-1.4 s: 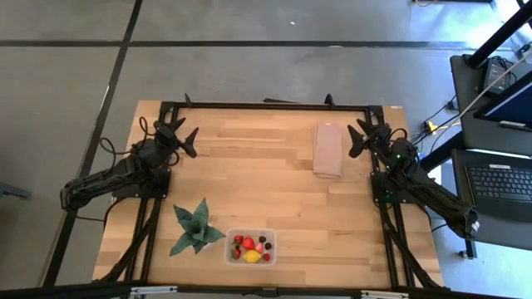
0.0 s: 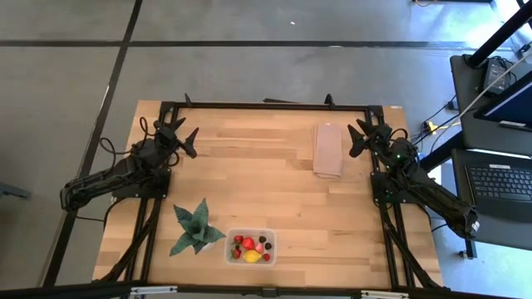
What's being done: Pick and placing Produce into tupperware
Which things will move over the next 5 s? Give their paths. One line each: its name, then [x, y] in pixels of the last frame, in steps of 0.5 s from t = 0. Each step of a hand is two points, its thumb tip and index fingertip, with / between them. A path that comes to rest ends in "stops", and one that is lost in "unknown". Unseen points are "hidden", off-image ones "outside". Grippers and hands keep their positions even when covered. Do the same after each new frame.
human hand: outside [473, 294]/[481, 281] [471, 230]/[476, 212] stops

